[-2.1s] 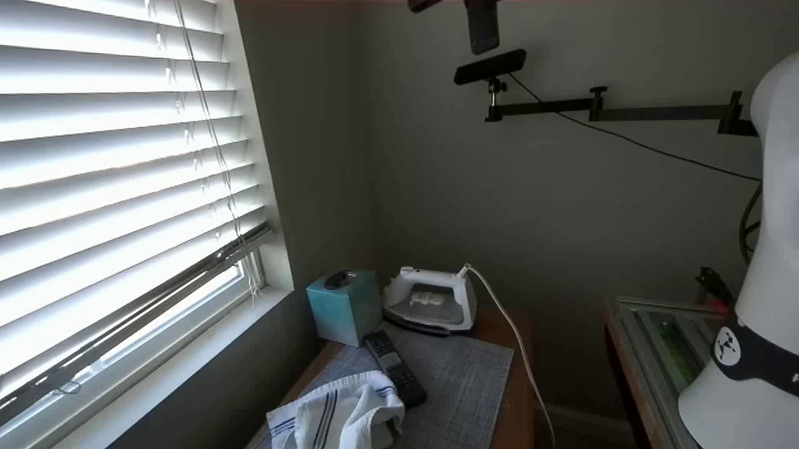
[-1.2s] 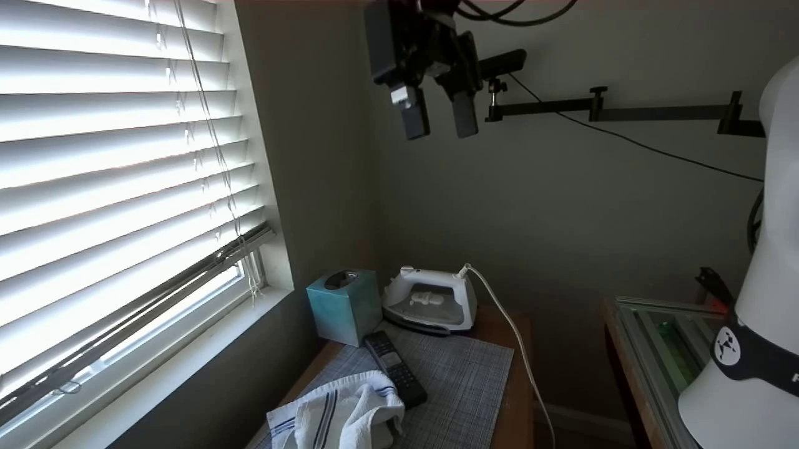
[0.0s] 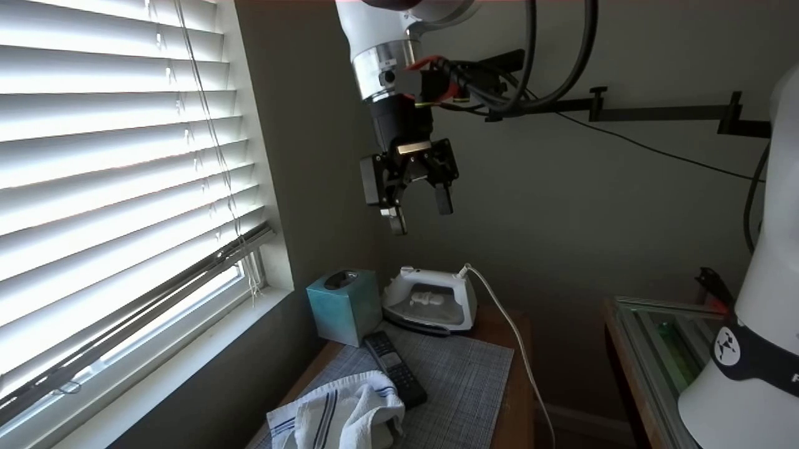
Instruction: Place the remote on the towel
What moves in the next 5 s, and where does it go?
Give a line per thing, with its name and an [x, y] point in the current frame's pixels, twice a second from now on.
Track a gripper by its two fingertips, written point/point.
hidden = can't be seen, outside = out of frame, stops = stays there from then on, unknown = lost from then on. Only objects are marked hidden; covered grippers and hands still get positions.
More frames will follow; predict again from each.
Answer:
gripper: [445, 214]/[403, 233] [419, 239]/[368, 250] [426, 292]/[374, 298] [437, 334]/[386, 346] [425, 332]/[375, 346] [417, 326]/[373, 336] [417, 327]/[373, 337] [413, 335]/[371, 341] [410, 343]/[369, 351] [403, 346]/[364, 357] [398, 354]/[365, 363]

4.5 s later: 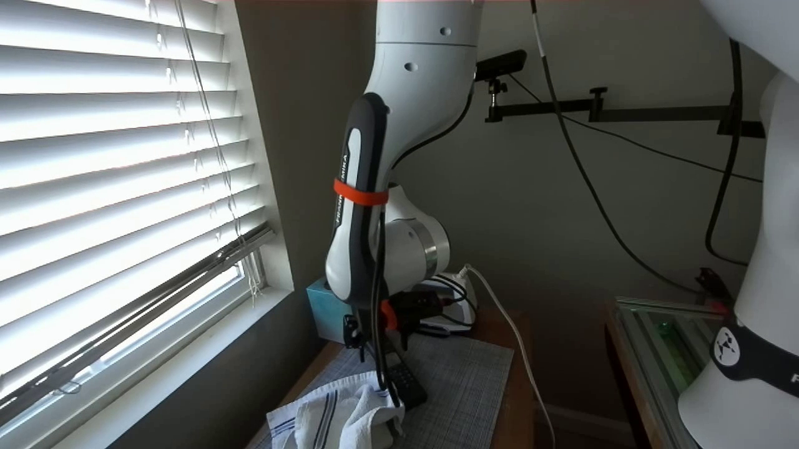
black remote: [395, 368] [394, 369] [393, 370] [405, 375] [409, 375] [406, 371] [406, 383] stops
gripper: [402, 347]/[364, 357] [398, 354]/[365, 364] [392, 357]/[369, 364] [406, 353]/[383, 362] [410, 342]/[386, 351] [414, 336]/[387, 345] [408, 348]/[383, 358] [407, 359]/[377, 371] [406, 349]/[365, 363] [409, 352]/[368, 366] [409, 362]/[377, 374]

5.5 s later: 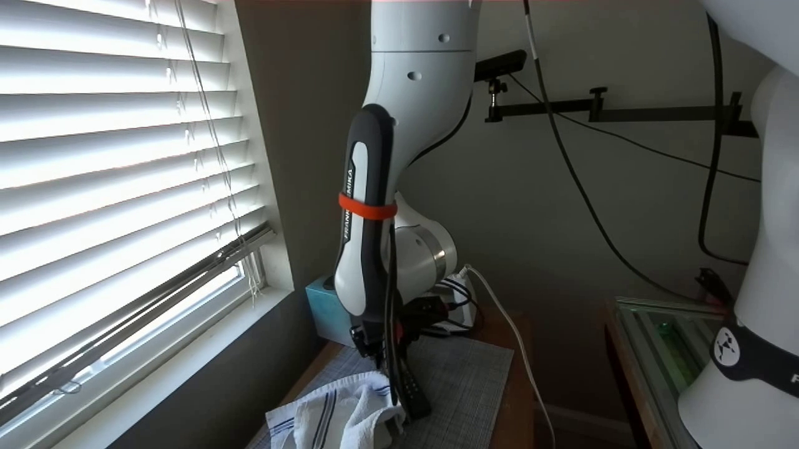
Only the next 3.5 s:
black remote: [404, 380] [407, 360] [398, 365] [375, 400] [361, 408] [360, 421] stops
gripper: [402, 357]/[379, 365] [411, 341]/[387, 349] [398, 346]/[372, 355] [369, 374]/[340, 388] [357, 380]/[329, 394] [360, 401]/[334, 417] [365, 387]/[323, 412] [402, 329]/[360, 351]

